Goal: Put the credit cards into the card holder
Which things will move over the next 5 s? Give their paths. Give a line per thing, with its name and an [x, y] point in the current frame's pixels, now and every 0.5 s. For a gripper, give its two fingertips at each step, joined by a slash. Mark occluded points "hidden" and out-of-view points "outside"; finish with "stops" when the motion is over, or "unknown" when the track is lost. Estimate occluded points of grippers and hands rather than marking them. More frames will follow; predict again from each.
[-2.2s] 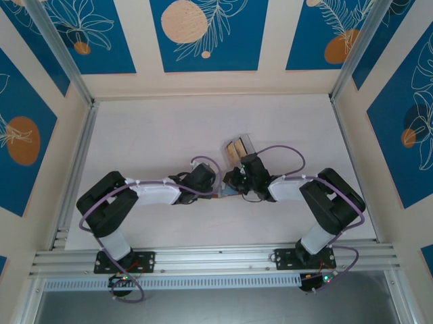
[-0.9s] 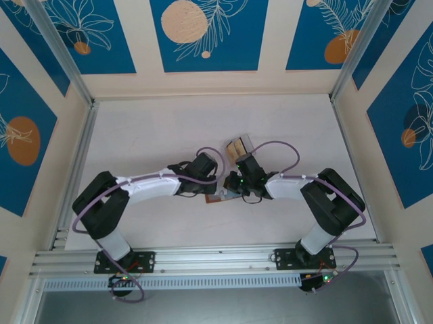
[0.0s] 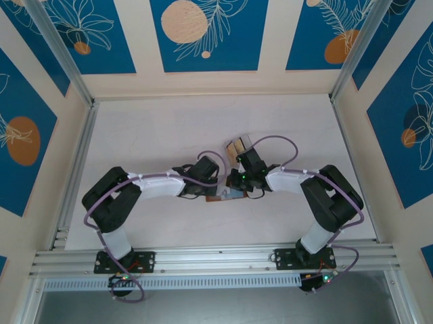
robot's left gripper: [211, 188]/[211, 188] [211, 188]/[211, 188] [212, 187]/[212, 187] [212, 187]/[212, 187] [212, 187]/[213, 187] [212, 187]/[213, 187] [213, 186]/[214, 186] [213, 186]/[214, 186] [213, 186]/[214, 186] [209, 190]/[212, 190] [203, 193]/[203, 193]
robot's right gripper: [228, 184]/[228, 184] [228, 184]/[228, 185] [229, 183]/[230, 183] [230, 184]/[230, 184] [230, 184]/[231, 184] [231, 184]/[231, 185] [231, 186]/[231, 186] [230, 186]/[231, 186] [225, 186]/[226, 186] [221, 189]/[226, 190] [221, 192]/[228, 193]

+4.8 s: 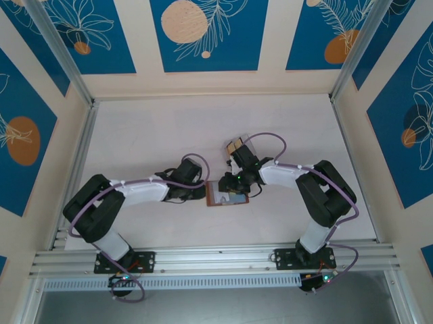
robot's left gripper: [202, 192]/[203, 192] [204, 194]/[204, 194] [208, 195]/[208, 195] [208, 195]/[208, 195] [208, 195]/[208, 195] [208, 195]/[208, 195] [208, 195]/[208, 195] [208, 195]/[208, 195] [214, 194]/[214, 194] stops
robot's right gripper: [220, 190]/[227, 191] [225, 195]/[229, 195] [223, 197]/[226, 197] [219, 196]/[226, 197] [228, 189]/[236, 189] [237, 189]/[246, 188] [236, 190]/[243, 188] [237, 190]/[238, 190] [230, 191]/[230, 190] [230, 191]/[231, 191] [224, 190]/[225, 190]

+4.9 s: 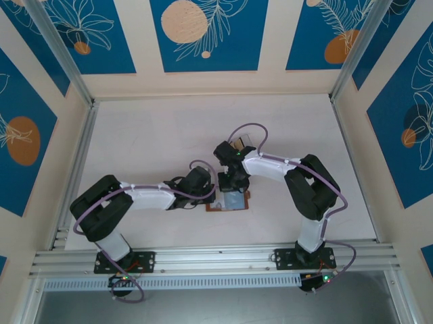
brown card holder: [227, 198] [228, 197] [228, 197] [229, 197] [229, 196] [229, 196] [224, 198] [214, 202] [220, 201] [224, 199] [227, 198]
robot's left gripper: [214, 196]/[214, 196] [214, 196]/[214, 196] [214, 195]/[214, 195] [214, 195]/[214, 195] [215, 195]/[215, 195] [215, 195]/[215, 195] [210, 197]/[211, 197] [197, 202]/[201, 201] [204, 201]/[207, 200] [214, 197]/[217, 196] [205, 193]/[209, 192]
robot's right gripper: [227, 190]/[227, 190] [217, 189]/[224, 189] [226, 181]/[233, 181] [236, 197]/[246, 198] [234, 199]/[243, 200] [227, 195]/[235, 196] [212, 190]/[222, 192] [208, 187]/[218, 190] [217, 194]/[219, 195] [226, 191]/[229, 192] [220, 190]/[227, 191]

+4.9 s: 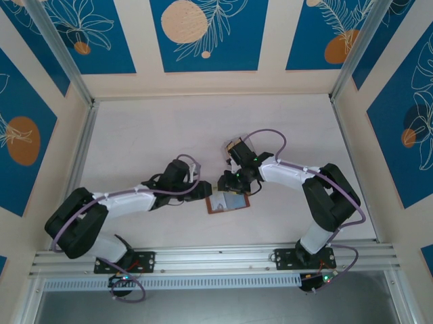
brown card holder: [227, 198] [228, 198] [228, 198] [231, 197] [228, 196] [228, 197] [230, 198] [231, 199] [233, 199] stops
robot's left gripper: [207, 192]/[212, 190] [205, 200]/[205, 200] [199, 200]/[203, 199] [198, 199]/[207, 198] [205, 198]/[216, 198] [207, 197]/[215, 197] [209, 195]/[217, 195] [210, 195]/[217, 195] [210, 199]/[222, 202] [213, 196]/[224, 199] [213, 196]/[220, 198]
robot's right gripper: [220, 190]/[228, 191] [214, 191]/[221, 192] [205, 193]/[215, 195] [208, 191]/[219, 195] [204, 188]/[215, 193] [205, 188]/[216, 193] [211, 187]/[223, 192] [215, 170]/[226, 174] [234, 201]/[235, 201] [239, 204]/[239, 204] [236, 201]/[237, 202]

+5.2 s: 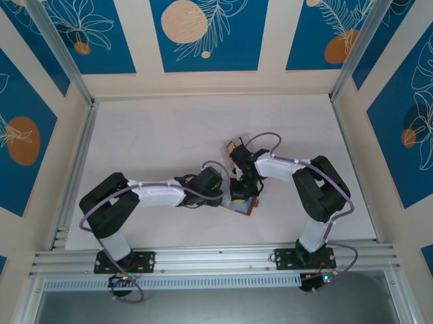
black credit card: [244, 146] [244, 146] [244, 146] [244, 146] [244, 146] [245, 145] [245, 145] [245, 144] [246, 142] [245, 149] [240, 166]
robot's right gripper: [235, 200]/[236, 200] [234, 180]/[241, 180] [241, 142]/[246, 142] [243, 139]/[248, 139] [242, 141]/[247, 141] [243, 144]/[246, 144] [244, 144]/[244, 144] [243, 144]/[243, 144] [246, 142]/[246, 142] [250, 133]/[250, 134] [247, 142]/[248, 142]

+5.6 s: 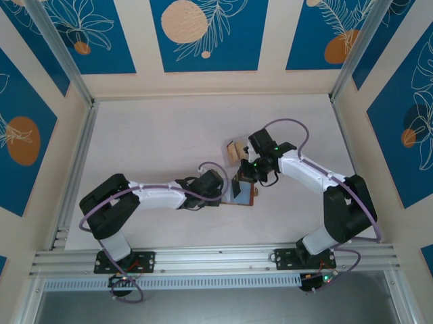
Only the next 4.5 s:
robot's right gripper: [239, 179]/[240, 179] [238, 183]/[238, 183] [241, 185]/[242, 185] [243, 188]/[244, 188] [244, 189]/[244, 189] [244, 189]/[245, 189] [244, 189]/[244, 189] [243, 187]/[243, 188] [241, 185]/[241, 186] [240, 184]/[240, 184]

